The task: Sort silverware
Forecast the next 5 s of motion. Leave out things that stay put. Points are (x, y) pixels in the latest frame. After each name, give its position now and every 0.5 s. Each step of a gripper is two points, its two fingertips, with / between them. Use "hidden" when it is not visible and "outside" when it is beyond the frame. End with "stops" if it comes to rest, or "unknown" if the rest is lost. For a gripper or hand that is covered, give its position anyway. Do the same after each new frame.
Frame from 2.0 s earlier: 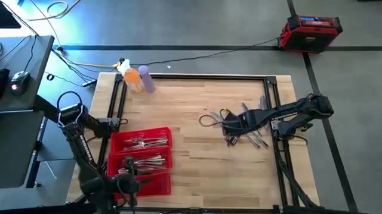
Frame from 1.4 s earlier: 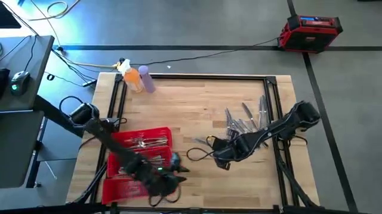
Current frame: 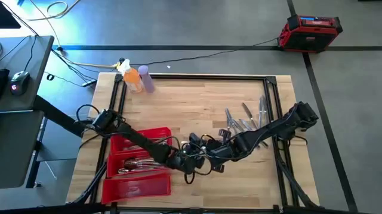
silver table knife: hidden hidden hidden (153, 188) (146, 192) (137, 189) (139, 185) (143, 184) stops
left gripper: (204, 153)/(202, 160) (199, 159)/(197, 165) (193, 166)/(192, 169) (149, 186)/(149, 188) (131, 191)/(131, 194) (124, 190)/(124, 192) (128, 186)/(128, 189) (132, 183)/(133, 188) (136, 180)/(137, 189) (139, 185)/(139, 192) (143, 189)/(143, 196)
right gripper: (212, 156)/(213, 153) (217, 158)/(220, 149) (222, 160)/(227, 146) (227, 165)/(235, 147) (226, 163)/(233, 147) (225, 162)/(231, 146) (223, 157)/(227, 145) (221, 157)/(226, 145) (225, 159)/(228, 144) (230, 140)/(233, 126) (241, 134)/(247, 124)

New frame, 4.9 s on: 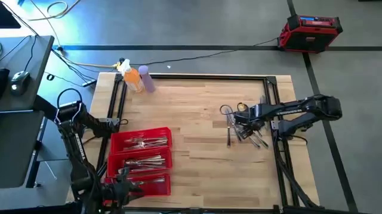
silver table knife: (246, 134) (238, 136) (235, 139) (234, 141) (227, 144) (221, 141) (224, 141) (225, 139) (222, 144) (229, 151) hidden
silver table knife: (229, 129) (227, 128) (225, 129) (225, 130) (225, 130) (225, 130) (224, 130) (221, 131) stops
left gripper: (143, 188)/(143, 196) (143, 189)/(144, 196) (143, 189)/(144, 196) (144, 189)/(144, 195) (149, 186)/(149, 194) (164, 179)/(163, 187) (175, 175)/(174, 180) (176, 174)/(176, 178) stops
right gripper: (242, 134)/(248, 124) (238, 135)/(243, 127) (232, 138)/(235, 135) (232, 141)/(234, 138) (227, 147)/(230, 144) (223, 145)/(226, 143) (220, 140)/(223, 137) (220, 140)/(221, 137) (220, 146)/(220, 143) (230, 150)/(228, 148) (235, 156)/(233, 154)

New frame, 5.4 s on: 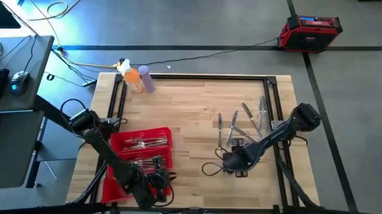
silver table knife: (220, 131) (220, 131) (220, 131) (220, 131) (220, 131) (220, 131) (217, 131) (211, 131) stops
left gripper: (177, 173)/(177, 177) (189, 169)/(189, 174) (202, 165)/(201, 171) (211, 160)/(210, 168) (213, 161)/(211, 168) (214, 168)/(212, 175) (217, 169)/(214, 176) (218, 168)/(215, 174) (217, 167)/(214, 172) (213, 166)/(212, 169) (211, 166)/(210, 168)
right gripper: (236, 160)/(235, 158) (232, 164)/(231, 161) (227, 167)/(227, 164) (223, 166)/(224, 163) (221, 165)/(222, 162) (221, 171)/(224, 162) (220, 172)/(223, 163) (219, 171)/(221, 166) stops

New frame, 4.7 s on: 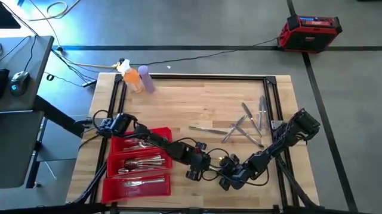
silver table knife: (208, 130) (208, 130) (208, 130) (208, 130) (208, 130) (208, 130) (209, 131) (209, 131) (209, 131) (205, 140) (205, 140)
left gripper: (212, 165)/(211, 168) (211, 166)/(210, 168) (201, 167)/(201, 169) (170, 175)/(170, 177) (141, 184)/(141, 187) (135, 183)/(135, 185) (143, 182)/(143, 186) (151, 181)/(151, 187) (159, 180)/(158, 188) (199, 177)/(198, 185) (205, 159)/(204, 167)
right gripper: (221, 171)/(223, 168) (221, 173)/(223, 168) (223, 179)/(227, 167) (225, 179)/(228, 169) (223, 177)/(226, 168) (222, 177)/(225, 168) (220, 162)/(222, 156) (217, 148)/(219, 143) (215, 134)/(216, 131) (212, 160)/(215, 149) (209, 159)/(212, 147)

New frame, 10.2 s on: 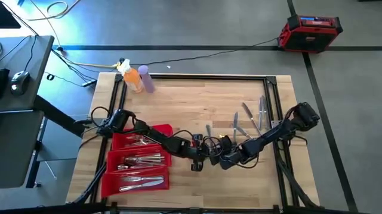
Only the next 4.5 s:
silver table knife: (211, 143) (211, 143) (211, 143) (212, 142) (212, 142) (212, 144) (209, 150) (208, 151) hidden hidden
left gripper: (211, 149)/(210, 156) (215, 150)/(214, 158) (212, 151)/(210, 158) (211, 150)/(210, 157) (213, 149)/(212, 154) (211, 150)/(210, 153) (207, 150)/(207, 153) (207, 150)/(206, 152) (206, 151)/(205, 153) (196, 160)/(195, 162)
right gripper: (211, 154)/(214, 151) (211, 154)/(214, 151) (211, 154)/(214, 151) (211, 154)/(213, 151) (211, 154)/(213, 151) (211, 155)/(213, 152) (212, 156)/(214, 153) (213, 157)/(215, 153) (213, 160)/(217, 150) (223, 155)/(227, 147)

